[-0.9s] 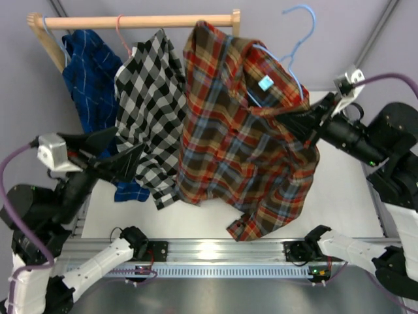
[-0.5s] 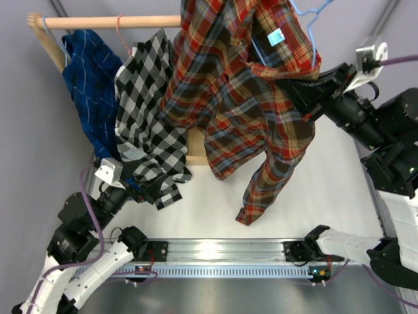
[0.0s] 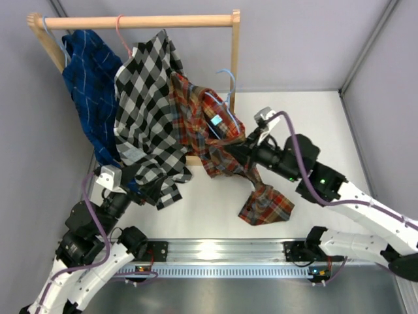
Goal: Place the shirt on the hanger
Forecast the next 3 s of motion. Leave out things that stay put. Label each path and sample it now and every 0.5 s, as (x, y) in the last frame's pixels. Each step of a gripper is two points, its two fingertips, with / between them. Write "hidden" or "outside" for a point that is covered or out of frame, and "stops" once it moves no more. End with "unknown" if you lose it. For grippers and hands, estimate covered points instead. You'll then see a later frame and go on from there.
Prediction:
red plaid shirt: (221, 141) (216, 134) (213, 133) stops
light blue hanger: (220, 110) (204, 53) (204, 53) (200, 60) stops
robot's left gripper: (141, 164)/(164, 175) (121, 163)/(146, 163) (121, 163)/(147, 163) (120, 164)/(146, 162) (108, 171)/(134, 164) (106, 173)/(132, 165) (112, 172)/(138, 167)
robot's right gripper: (225, 146)/(225, 146) (193, 92)/(194, 92) (193, 90)/(193, 90) (183, 105)/(210, 101) (258, 143)/(285, 136) (295, 160)/(325, 161) (306, 160)/(336, 161)

